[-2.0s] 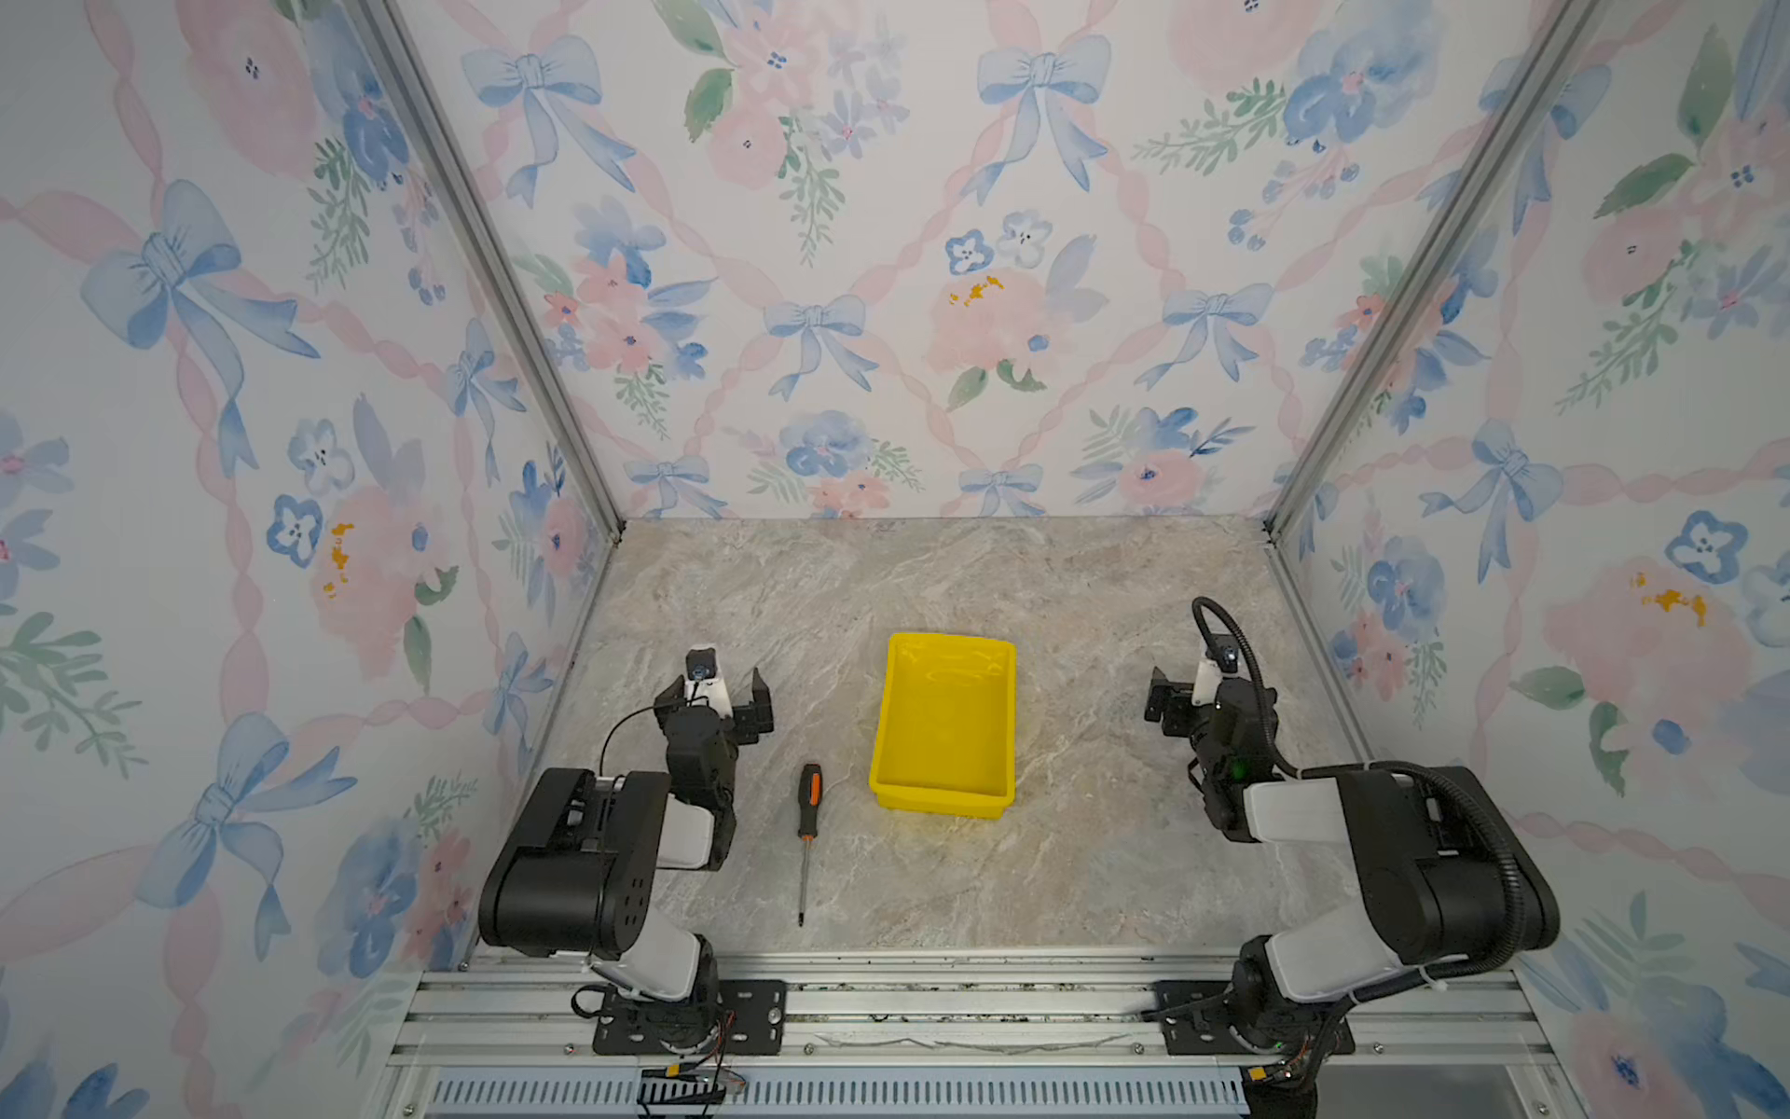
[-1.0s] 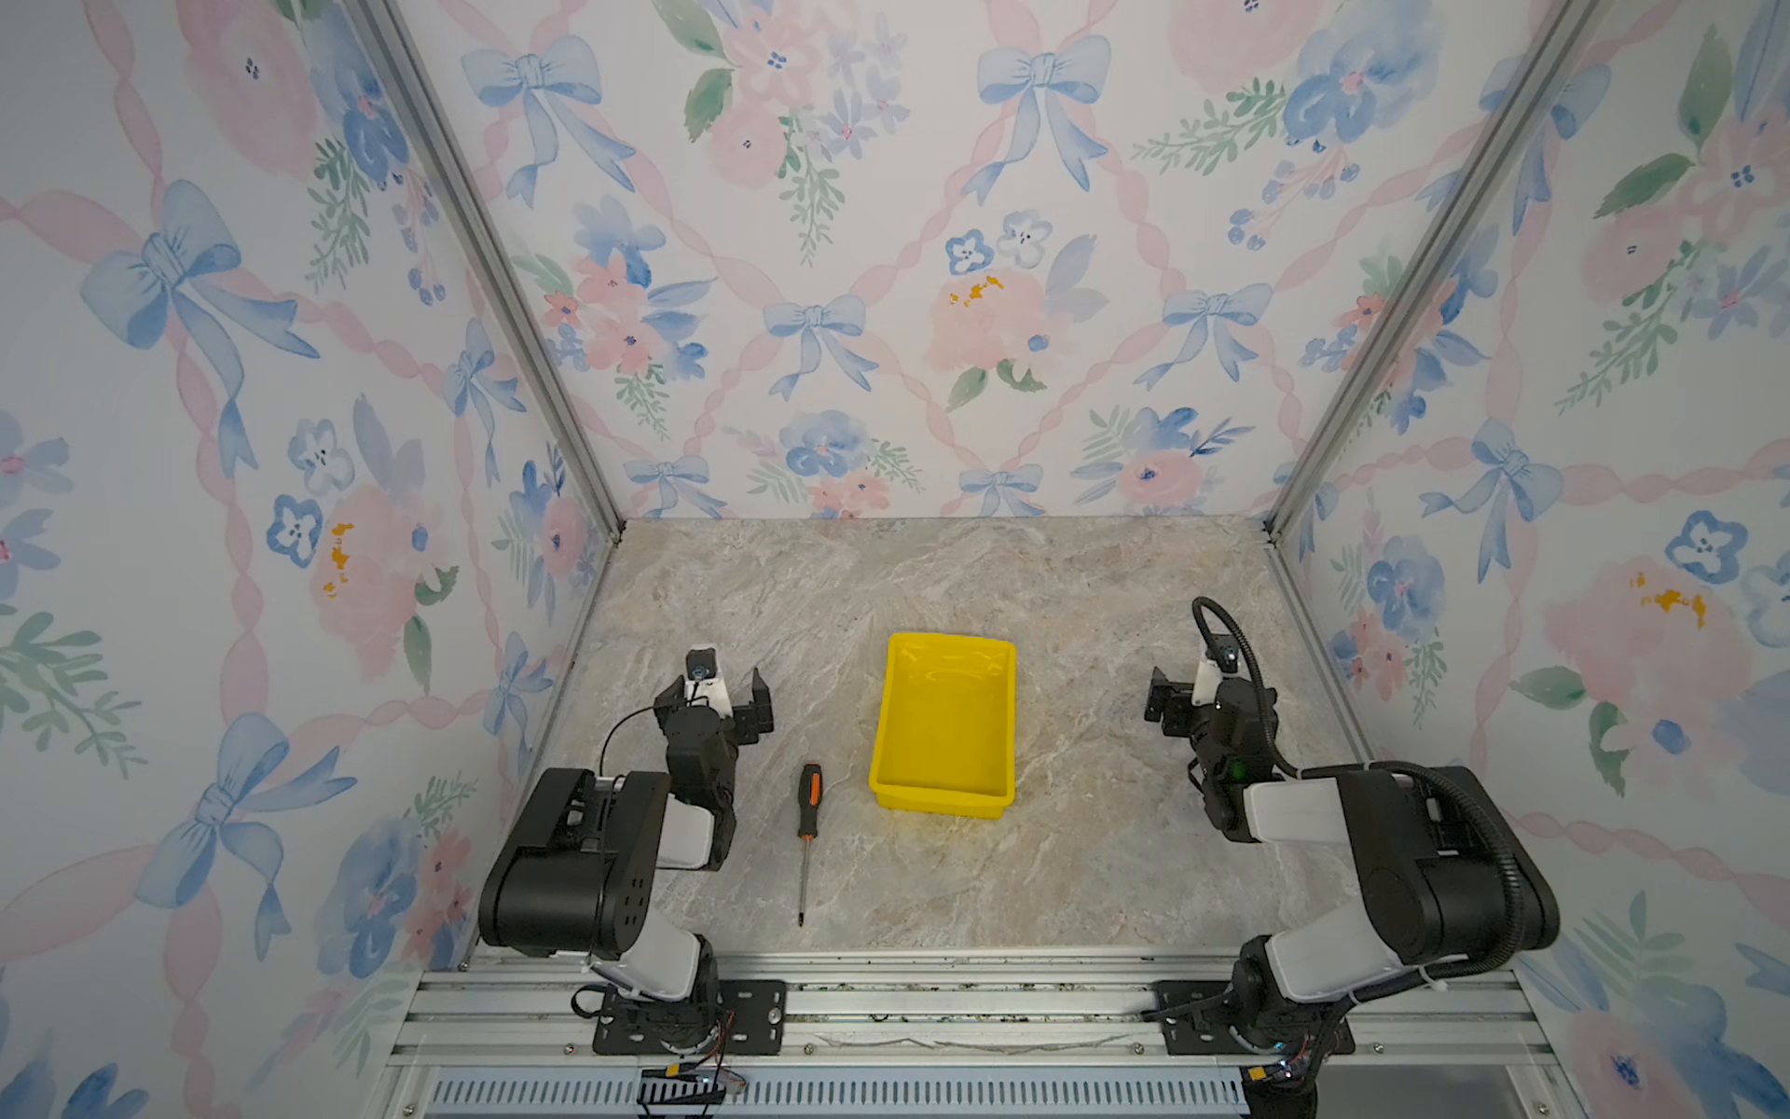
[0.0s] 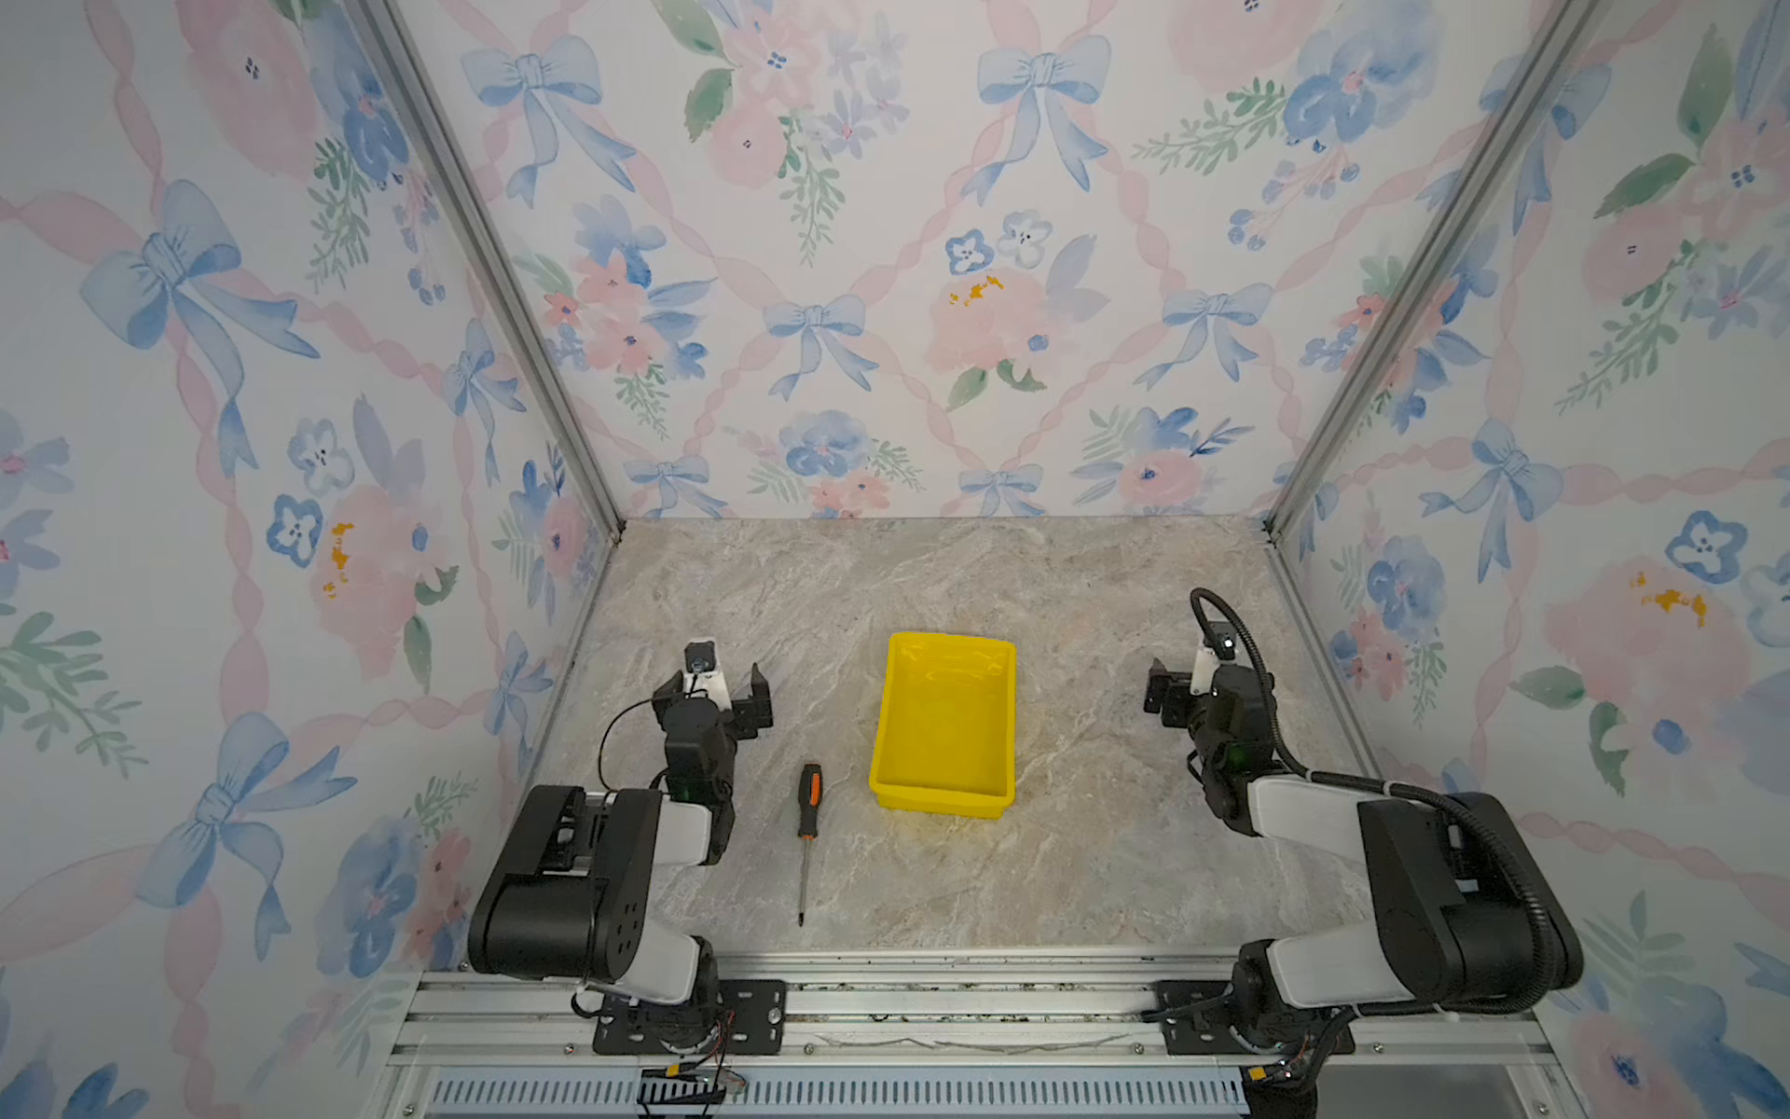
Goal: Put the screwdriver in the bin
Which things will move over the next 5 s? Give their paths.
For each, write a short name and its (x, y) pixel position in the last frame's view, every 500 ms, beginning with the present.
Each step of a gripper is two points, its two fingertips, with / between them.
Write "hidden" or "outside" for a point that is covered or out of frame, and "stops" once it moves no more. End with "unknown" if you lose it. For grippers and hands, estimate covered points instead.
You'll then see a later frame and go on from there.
black and orange screwdriver: (805, 839) (805, 839) (805, 839) (805, 839) (805, 839) (805, 839) (806, 839) (815, 809) (830, 741) (874, 695) (922, 699)
robot's left gripper: (685, 674)/(755, 668) (683, 658)/(754, 649) (710, 689)/(778, 671) (751, 749)/(818, 735) (768, 800)/(833, 789) (781, 802)/(830, 796) (795, 800)/(820, 796) (796, 794)/(814, 791) (807, 708)/(826, 706) (871, 643)/(891, 642) (923, 653)/(941, 654)
robot's right gripper: (1154, 663)/(1224, 666) (1113, 657)/(1188, 646) (1084, 669)/(1162, 649) (1062, 697)/(1138, 685) (1018, 738)/(1088, 718) (1012, 738)/(1081, 716) (1022, 732)/(1092, 711) (1023, 732)/(1090, 710) (1005, 728)/(1064, 701) (1021, 730)/(1081, 703) (1054, 744)/(1119, 723)

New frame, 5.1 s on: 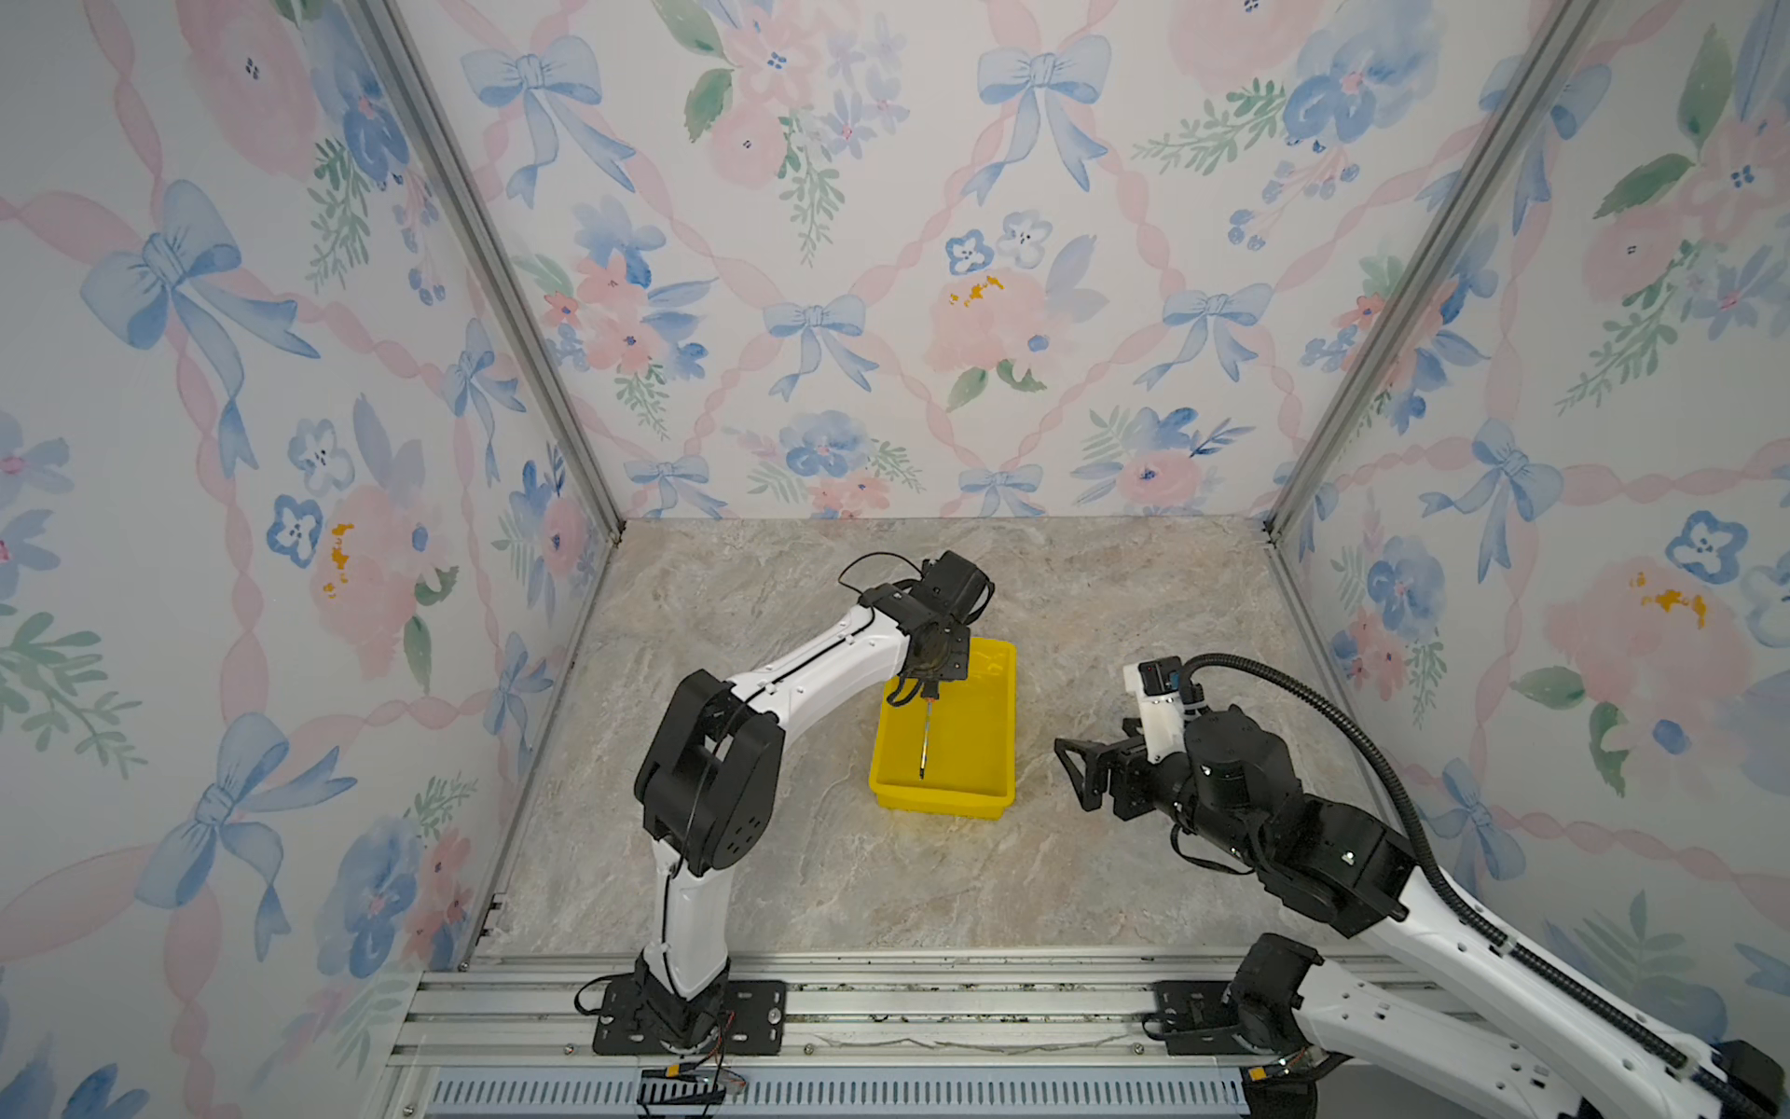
robot's left gripper: (925, 659)/(943, 660) (934, 673)/(952, 674) (936, 693)/(953, 695) (940, 702)/(957, 704) (942, 704)/(959, 706) (941, 701)/(966, 705) (941, 685)/(974, 690) (887, 657)/(961, 667) (766, 674)/(844, 675) (659, 729)/(733, 705) (655, 727)/(728, 709)
robot's right gripper: (1057, 743)/(1123, 724) (1065, 740)/(1134, 725) (1066, 739)/(1135, 724) (1076, 733)/(1146, 720) (1080, 732)/(1150, 719) (1080, 731)/(1151, 719) (1082, 730)/(1153, 719) (1090, 728)/(1163, 718) (1150, 708)/(1228, 715) (1207, 750)/(1290, 769) (1207, 755)/(1291, 769)

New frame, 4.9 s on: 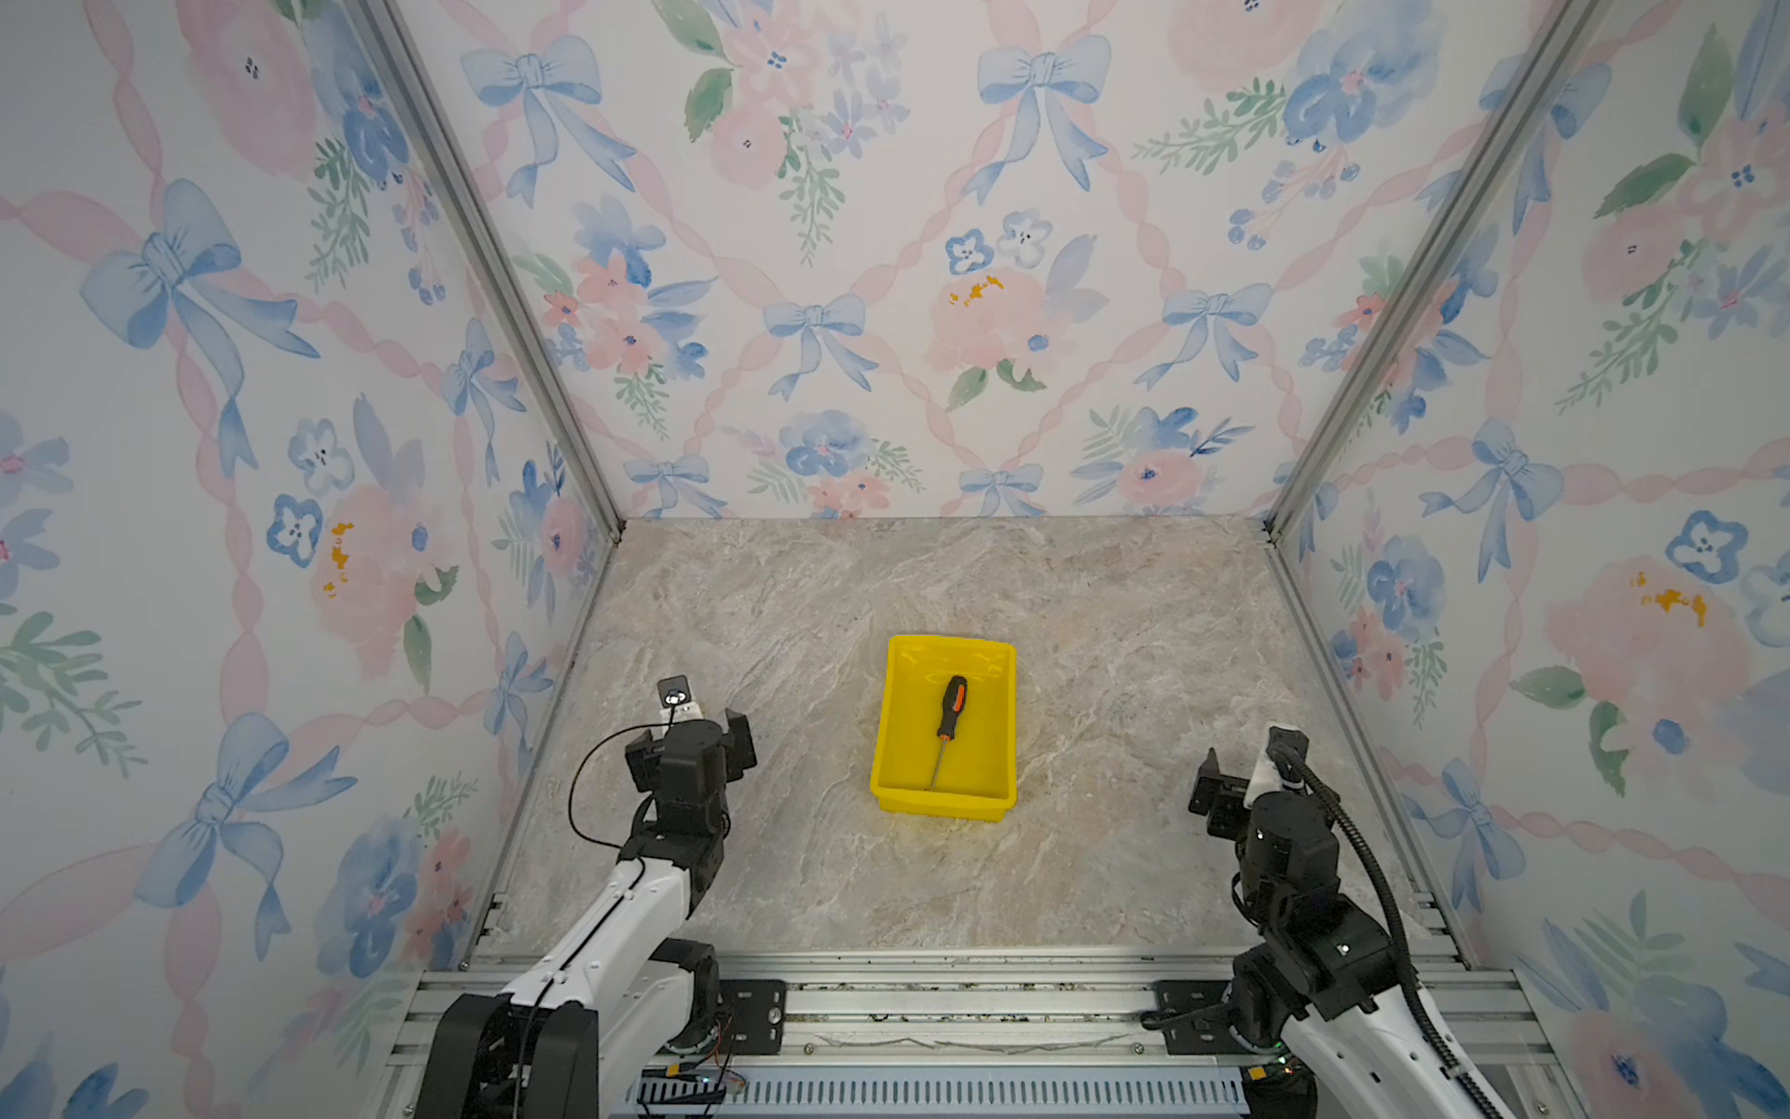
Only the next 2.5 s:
robot's left gripper: (653, 733)/(726, 715) (675, 708)/(746, 698) (692, 681)/(761, 678) stops
robot's right gripper: (1210, 754)/(1295, 769) (1204, 738)/(1286, 751) (1176, 711)/(1252, 716) (1165, 696)/(1239, 699) (1149, 680)/(1218, 682) (1155, 671)/(1224, 675)

